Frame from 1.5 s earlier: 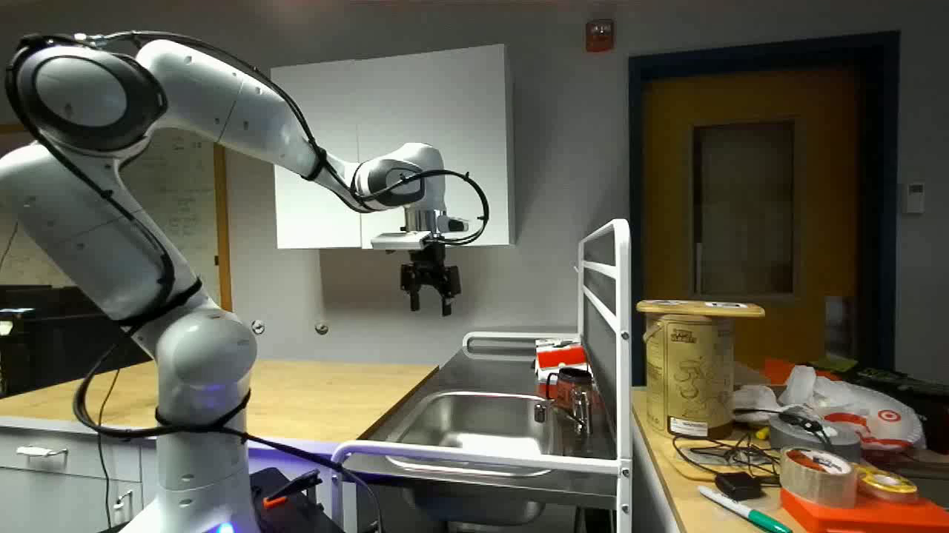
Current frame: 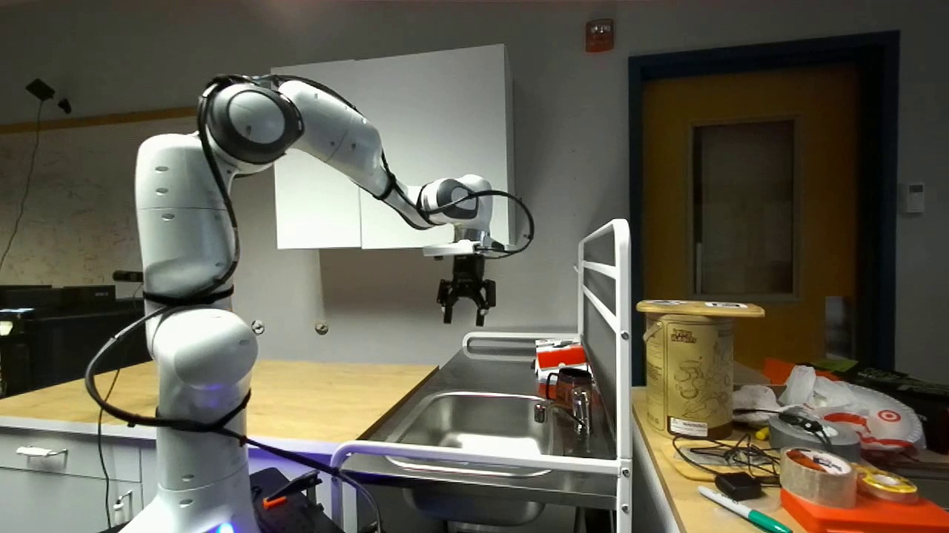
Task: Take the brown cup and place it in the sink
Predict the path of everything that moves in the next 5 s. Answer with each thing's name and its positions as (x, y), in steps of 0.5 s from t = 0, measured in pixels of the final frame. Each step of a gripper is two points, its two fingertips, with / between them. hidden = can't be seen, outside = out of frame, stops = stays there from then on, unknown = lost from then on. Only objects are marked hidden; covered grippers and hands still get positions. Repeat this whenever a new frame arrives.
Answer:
brown cup: (572, 389) (572, 389) (572, 389) (572, 389) (572, 389) (572, 389) (572, 390) (571, 391) (568, 386) (554, 363) (538, 353)
gripper: (479, 325)/(449, 323) (504, 338)/(474, 336) (531, 343)/(501, 340) (554, 355)/(525, 351) (568, 364)/(542, 361) (575, 376)/(549, 372) (572, 380)/(553, 376) (564, 381)/(560, 381) (562, 382)/(560, 382) (549, 362)/(546, 362) (527, 331)/(525, 330)

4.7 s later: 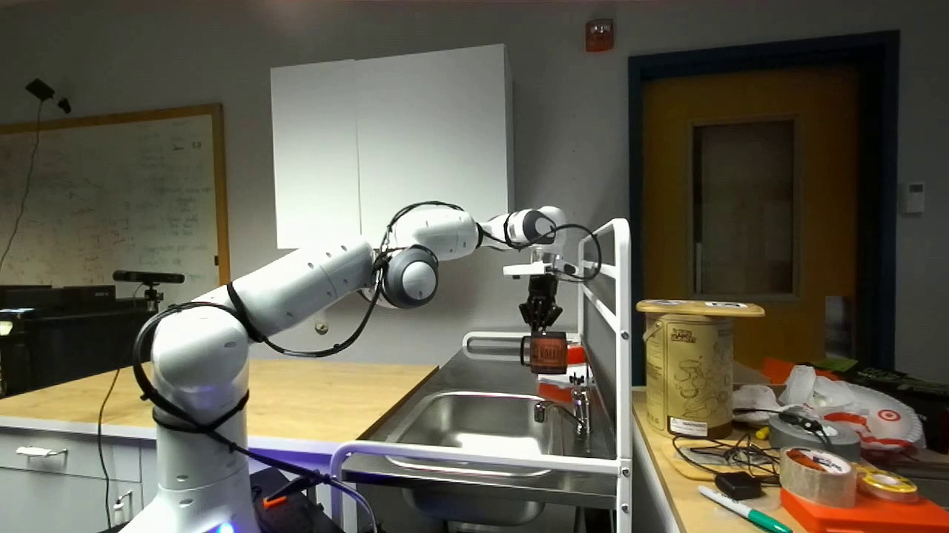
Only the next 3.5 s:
brown cup: (547, 352) (530, 354) (521, 385) (519, 404) (522, 419) (526, 431) stops
gripper: (538, 342)/(535, 341) (520, 339)/(517, 338) (509, 373)/(507, 372) (507, 389)/(504, 388) (514, 411)/(511, 410) (516, 417)/(513, 416) (528, 428)/(512, 421) (533, 420)/(506, 412)

